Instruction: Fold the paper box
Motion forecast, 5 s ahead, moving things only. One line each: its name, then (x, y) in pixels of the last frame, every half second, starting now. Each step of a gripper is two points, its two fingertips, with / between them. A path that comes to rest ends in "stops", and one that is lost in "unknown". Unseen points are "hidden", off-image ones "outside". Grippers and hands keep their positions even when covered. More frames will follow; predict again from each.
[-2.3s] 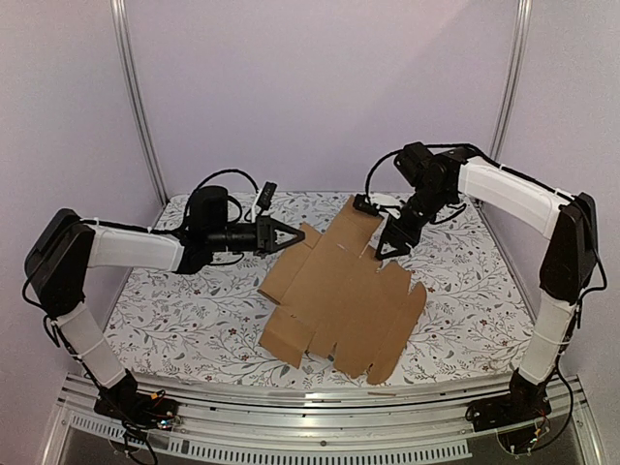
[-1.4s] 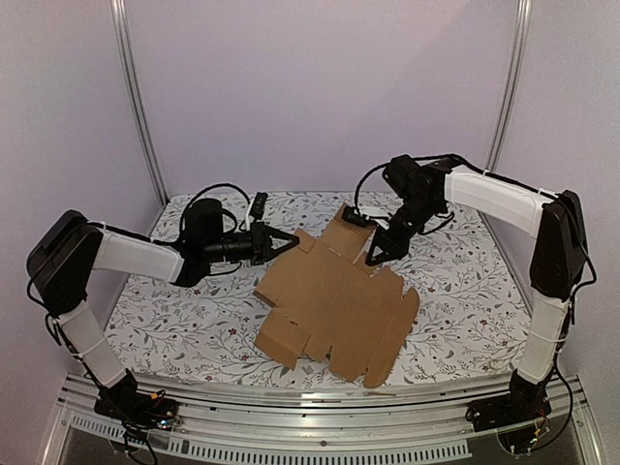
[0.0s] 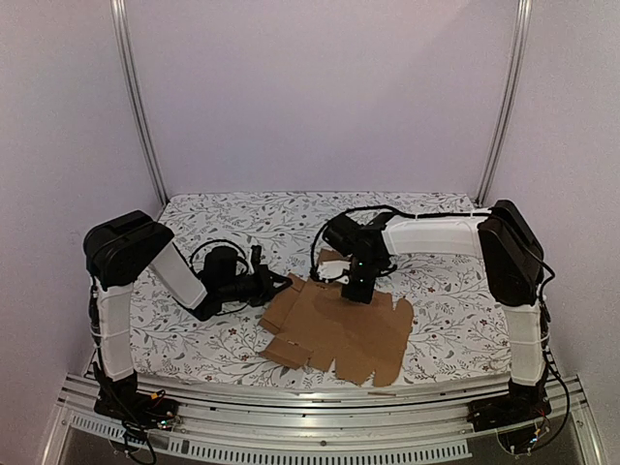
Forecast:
brown cardboard box blank: (338, 325) (335, 338) (337, 340) (337, 343) (333, 354) (321, 365) (307, 371) (301, 366) (295, 361) stops
robot's left gripper: (289, 281)/(289, 281) (270, 272)/(275, 267) (281, 275)/(281, 275) (282, 311)/(282, 311) (282, 317)/(282, 317) (285, 314)/(285, 314) (286, 314)/(286, 314) (290, 309)/(290, 309) (302, 265)/(302, 265) (268, 336)/(268, 336) (273, 334)/(273, 334)
robot's right gripper: (353, 297)/(353, 296) (346, 306)/(346, 305) (347, 304)/(347, 304) (347, 304)/(347, 301) (348, 320)/(348, 311) (339, 340)/(338, 330) (336, 355)/(334, 342) (333, 358)/(332, 347) (341, 342)/(341, 332) (339, 343)/(338, 334) (324, 350)/(323, 345)

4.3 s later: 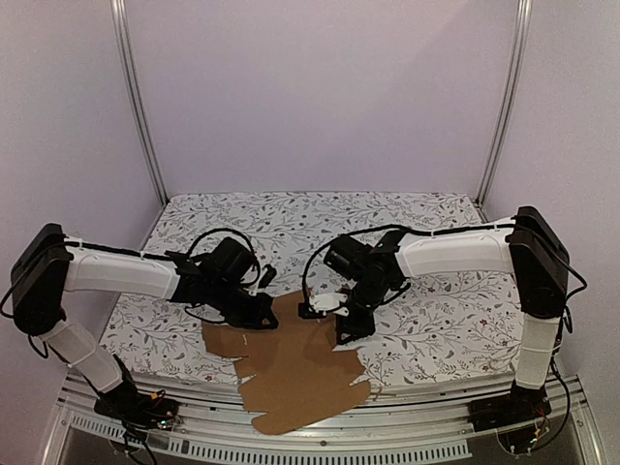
robot's left gripper: (277, 324)/(277, 324) (272, 334)/(272, 334) (273, 333)/(273, 333) (273, 333)/(273, 333) (275, 325)/(277, 325) (223, 298)/(242, 295) (209, 348)/(235, 344) (232, 352)/(257, 348) (238, 348)/(256, 344) (262, 346)/(280, 343) (268, 351)/(286, 350)
robot's right gripper: (340, 343)/(339, 333) (333, 347)/(332, 341) (321, 353)/(320, 351) stops

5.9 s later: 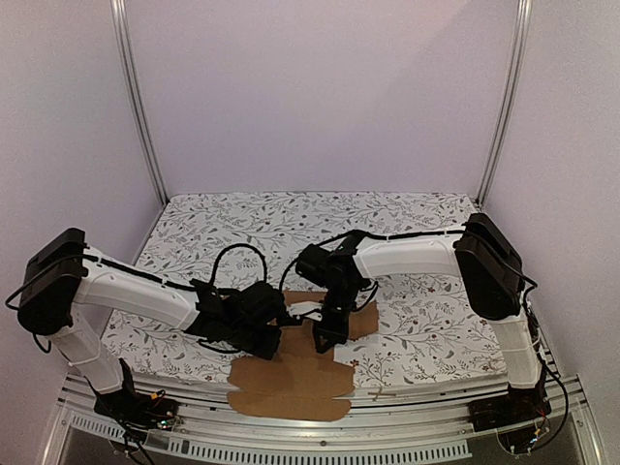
brown cardboard box blank: (295, 353) (299, 346) (303, 336) (308, 326) (312, 319) (312, 319) (314, 316) (315, 313) (316, 312) (317, 312) (324, 309)
robot's left gripper: (268, 347)/(273, 349) (269, 347)/(272, 349) (269, 346)/(272, 348) (278, 319)/(282, 321) (283, 311)/(284, 312) (272, 308)/(273, 309) (276, 315)/(277, 316) (280, 308)/(281, 308) (282, 302)/(283, 303) (288, 299)/(289, 299) (274, 239)/(291, 245)
robot's right gripper: (324, 353)/(324, 353) (324, 353)/(324, 353) (327, 347)/(327, 346) (334, 318)/(334, 318) (339, 314)/(339, 314) (339, 314)/(339, 314) (339, 314)/(339, 313) (342, 313)/(343, 313) (342, 313)/(343, 313) (343, 313)/(343, 313) (358, 311)/(359, 308)

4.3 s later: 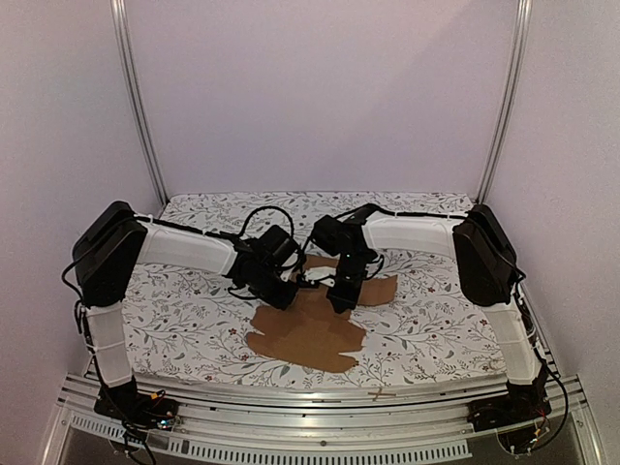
brown cardboard box blank: (317, 312) (320, 311) (332, 307) (332, 307) (332, 307) (334, 317) (338, 313) (338, 311) (342, 318) (342, 304) (336, 306)
robot's left gripper: (287, 301)/(288, 302) (277, 282)/(288, 287) (265, 221)/(286, 223) (283, 242)/(299, 242) (289, 261)/(289, 261) (297, 259)/(297, 259) (292, 255)/(292, 255) (292, 255)/(292, 255) (275, 267)/(286, 273) (250, 255)/(268, 257) (274, 263)/(274, 263)
robot's right gripper: (343, 313)/(343, 313) (347, 312)/(347, 311) (382, 263)/(390, 248) (415, 245)/(435, 222) (413, 246)/(425, 229) (385, 248)/(394, 234) (370, 258)/(377, 251) (368, 266)/(368, 265) (365, 262)/(365, 262) (355, 247)/(355, 246) (351, 250)/(351, 242)

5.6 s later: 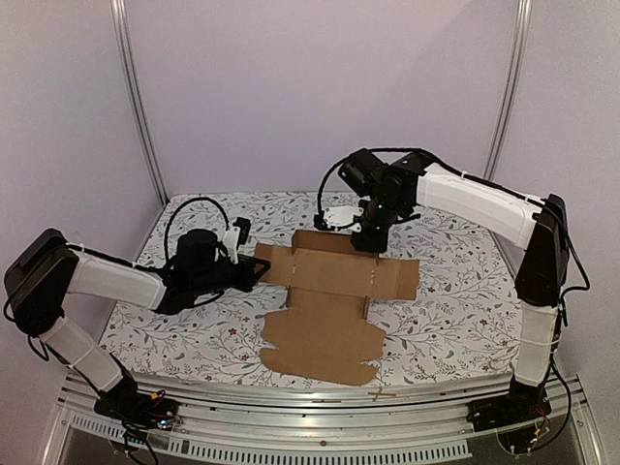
brown cardboard box blank: (329, 307) (328, 307) (323, 291) (317, 297) (310, 318) (316, 306) (321, 292) (323, 295) (322, 300) stops
robot's left gripper: (268, 264)/(268, 264) (265, 260)/(269, 261) (226, 253)/(242, 254) (215, 266)/(232, 264) (219, 271)/(235, 269) (219, 272)/(226, 272) (277, 314)/(279, 314) (298, 316)/(298, 316) (300, 315)/(301, 315) (231, 273)/(249, 276) (223, 290)/(240, 292)
robot's right gripper: (359, 249)/(361, 240) (358, 246)/(358, 246) (349, 239)/(349, 238) (338, 234)/(338, 234) (322, 275)/(321, 274) (332, 270)/(332, 269) (342, 251)/(342, 251) (342, 259)/(342, 259) (344, 270)/(344, 270) stops

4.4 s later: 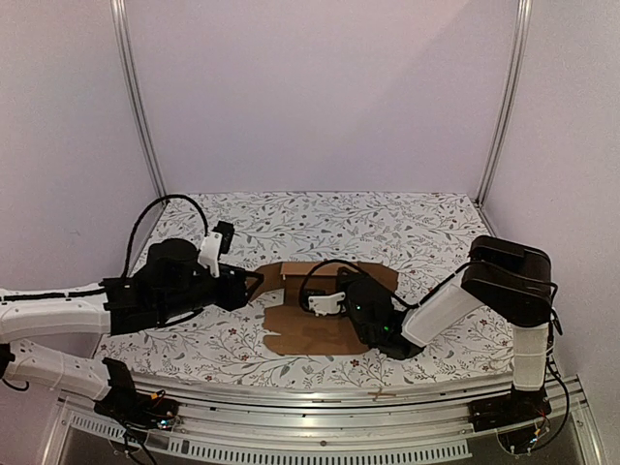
brown cardboard box blank: (321, 305) (321, 305) (324, 307) (325, 307) (322, 307) (318, 306) (313, 313) (318, 320) stops
robot's left gripper: (246, 273)/(263, 278) (217, 293)/(234, 294) (257, 288)/(272, 296) (269, 283)/(284, 293) (275, 278)/(289, 290) (284, 272)/(288, 276) (288, 271)/(291, 272) (295, 279)/(297, 281) (299, 279)/(303, 281) (305, 278)/(311, 283) (303, 281)/(309, 286)
robot's right gripper: (342, 269)/(342, 268) (342, 269)/(342, 268) (341, 270)/(341, 269) (341, 271)/(341, 270) (341, 272)/(341, 271) (341, 271)/(341, 270) (332, 282)/(336, 247) (336, 270)/(348, 256) (327, 284)/(335, 280) (327, 284)/(335, 283) (326, 285)/(333, 285)

